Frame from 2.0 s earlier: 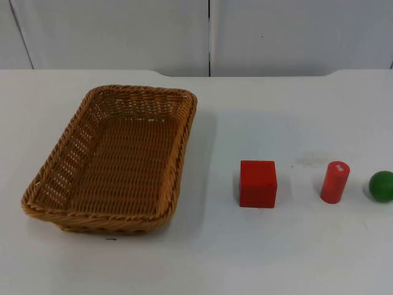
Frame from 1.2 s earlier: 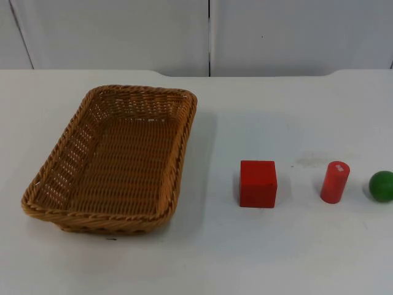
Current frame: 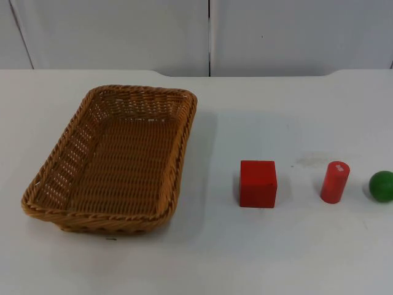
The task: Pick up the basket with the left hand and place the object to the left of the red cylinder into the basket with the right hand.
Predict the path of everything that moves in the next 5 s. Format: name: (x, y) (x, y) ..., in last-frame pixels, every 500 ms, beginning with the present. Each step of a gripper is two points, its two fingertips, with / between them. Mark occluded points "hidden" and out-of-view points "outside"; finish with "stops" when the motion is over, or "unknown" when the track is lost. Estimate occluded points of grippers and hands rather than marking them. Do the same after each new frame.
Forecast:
left gripper: outside outside outside outside (15, 37)/(0, 49) (52, 75)/(0, 86) (66, 102)/(0, 111) (74, 116)/(10, 123) (82, 131)/(21, 135) (89, 146)/(30, 148) (94, 164)/(38, 165)

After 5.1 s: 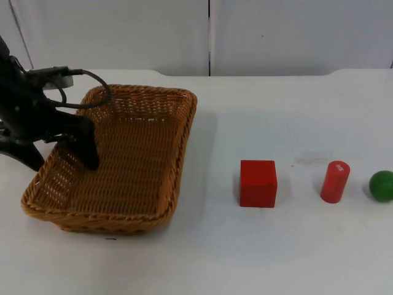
brown wicker basket: (113, 159) (113, 159) (111, 165) (113, 151) (106, 115) (92, 84) (73, 66) (64, 65) stops
left gripper: (95, 167)/(39, 168) (84, 169)/(43, 165) (80, 171)/(59, 163) (81, 159)/(59, 150) (69, 123)/(43, 114) (47, 90)/(20, 82) (19, 67)/(3, 60) (9, 64)/(0, 57) stops

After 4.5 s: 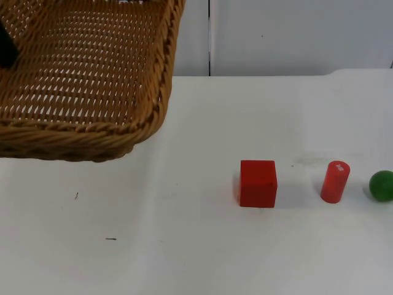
red cube: (258, 184) (258, 184) (258, 184) (258, 184) (258, 184) (258, 184) (258, 184) (258, 184) (258, 184) (269, 168) (280, 153)
right gripper: outside outside outside (350, 103)/(366, 70) (303, 135)/(312, 98) (270, 160)/(277, 124) (231, 170)/(239, 134) (237, 195)/(245, 155) (243, 221)/(251, 175) (256, 199)/(263, 159) (270, 178)/(276, 144)

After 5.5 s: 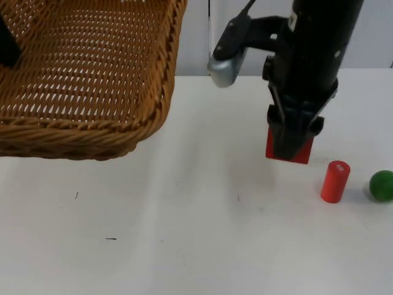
brown wicker basket: (68, 63) (68, 63) (68, 63) (68, 63) (68, 63) (68, 63) (68, 63) (68, 64) (68, 66) (68, 68) (66, 72)
red cube: (290, 137) (313, 80) (336, 23) hidden hidden hidden (117, 12) (111, 15) (104, 18) (96, 22) (95, 26)
right gripper: (283, 157)/(289, 128) (301, 100)/(309, 72) (319, 43)/(329, 15) outside outside outside (98, 28)/(123, 3) outside outside outside outside

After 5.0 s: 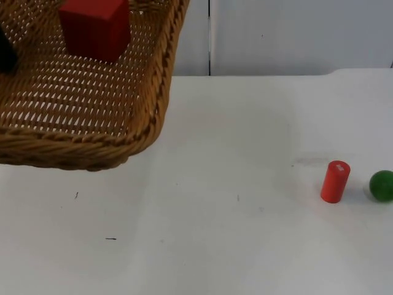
brown wicker basket: (66, 72) (65, 74) (71, 88) (92, 96) (107, 129) (115, 149) (122, 162) (125, 163) (128, 162) (131, 163) (131, 163)
red cube: (95, 26) (95, 28) (100, 45) (119, 60) (134, 103) (140, 126) (146, 141) (149, 142) (151, 140) (155, 143) (155, 143)
left gripper: (10, 69)/(0, 60) (10, 69)/(0, 61) (16, 85)/(0, 76) (44, 97)/(17, 86) (69, 134)/(44, 124) (82, 156)/(59, 146) (91, 170)/(70, 162) (95, 171)/(73, 164) (99, 171)/(77, 164) (103, 140)/(47, 143) (75, 74)/(12, 77)

